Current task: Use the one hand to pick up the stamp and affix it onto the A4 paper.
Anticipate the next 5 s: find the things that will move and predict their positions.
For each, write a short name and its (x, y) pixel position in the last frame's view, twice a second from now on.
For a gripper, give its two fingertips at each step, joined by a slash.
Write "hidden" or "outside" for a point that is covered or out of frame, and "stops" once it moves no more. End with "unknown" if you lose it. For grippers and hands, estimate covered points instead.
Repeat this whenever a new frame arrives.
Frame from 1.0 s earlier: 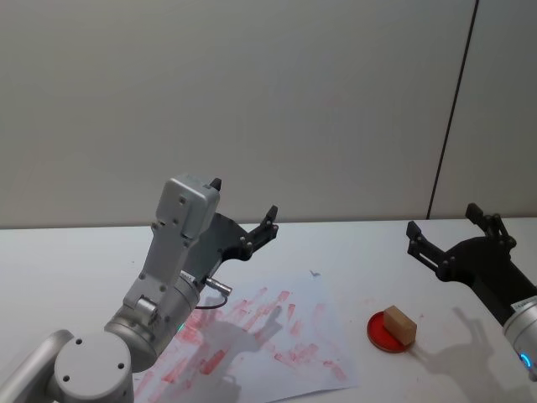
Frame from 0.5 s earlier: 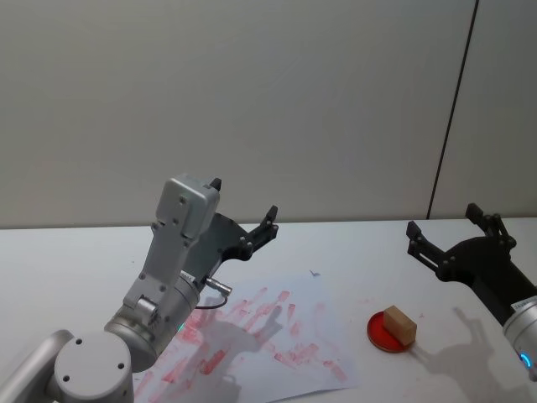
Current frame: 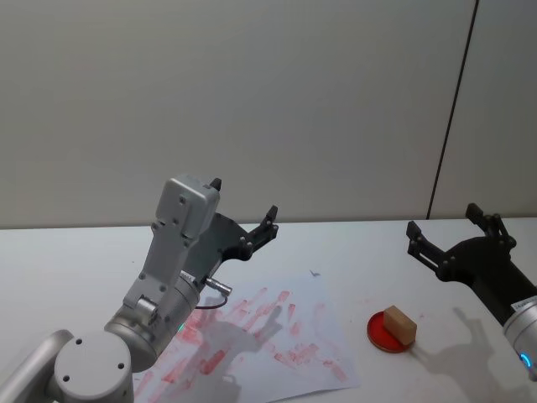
wooden stamp block: (399, 325) (399, 325) (399, 325) (399, 325) (399, 325) (399, 325) (399, 325) (396, 325) (389, 319) (361, 292) (328, 304)
robot's right gripper: (414, 229)/(469, 212) (414, 229)/(469, 212) (421, 242)/(476, 224) (426, 271)/(480, 252) (408, 311)/(459, 290) (385, 328)/(432, 306) (373, 331)/(415, 308) (379, 326)/(401, 314) (385, 322)/(395, 317) (360, 291)/(371, 285) (304, 289)/(314, 282)

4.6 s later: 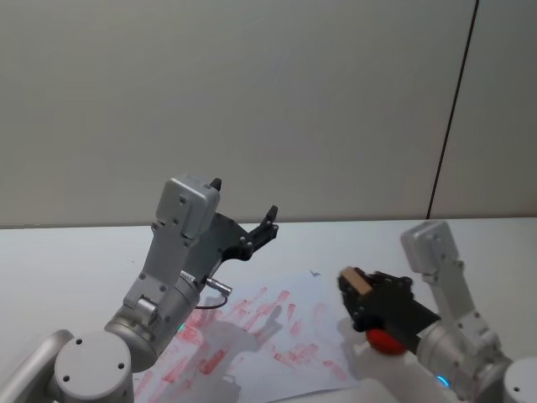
wooden stamp block: (356, 286) (320, 308) (285, 330) (281, 326) (299, 303) (316, 280) (339, 280) (366, 294) (394, 309) (389, 314) (388, 316)
robot's right gripper: (350, 285)/(360, 278) (296, 294)/(306, 286) (265, 328)/(274, 320) (262, 342)/(271, 334) (270, 341)/(279, 334) (276, 296)/(286, 290) (347, 267)/(358, 262) (390, 288)/(401, 283) (385, 309)/(395, 303) (379, 313)/(388, 308) (366, 319)/(393, 304)

